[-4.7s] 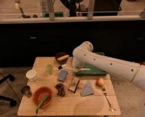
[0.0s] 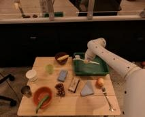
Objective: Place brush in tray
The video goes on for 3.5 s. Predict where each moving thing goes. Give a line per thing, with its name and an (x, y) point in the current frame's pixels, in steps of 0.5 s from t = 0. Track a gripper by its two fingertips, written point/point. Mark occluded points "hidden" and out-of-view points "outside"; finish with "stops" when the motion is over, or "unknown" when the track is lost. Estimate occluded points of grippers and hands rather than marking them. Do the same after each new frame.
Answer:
white dish brush with black bristles: (85, 60) (84, 60) (85, 61) (86, 60) (87, 60) (89, 62) (88, 68) (87, 69)
robot's right gripper: (84, 63)/(85, 60) (85, 64)/(85, 60) (84, 64)/(85, 60) (85, 62)/(85, 61) (86, 63)/(87, 60) (88, 66)/(90, 56) (88, 67)/(90, 56) (90, 66)/(93, 55)

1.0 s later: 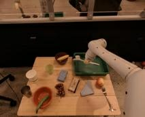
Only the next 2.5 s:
white dish brush with black bristles: (85, 61) (86, 60) (87, 60) (89, 62) (88, 68) (87, 69)
robot's right gripper: (84, 64)/(85, 60) (85, 62)/(85, 61) (86, 63)/(87, 60) (88, 66)/(90, 56) (88, 67)/(90, 56) (90, 66)/(93, 55)

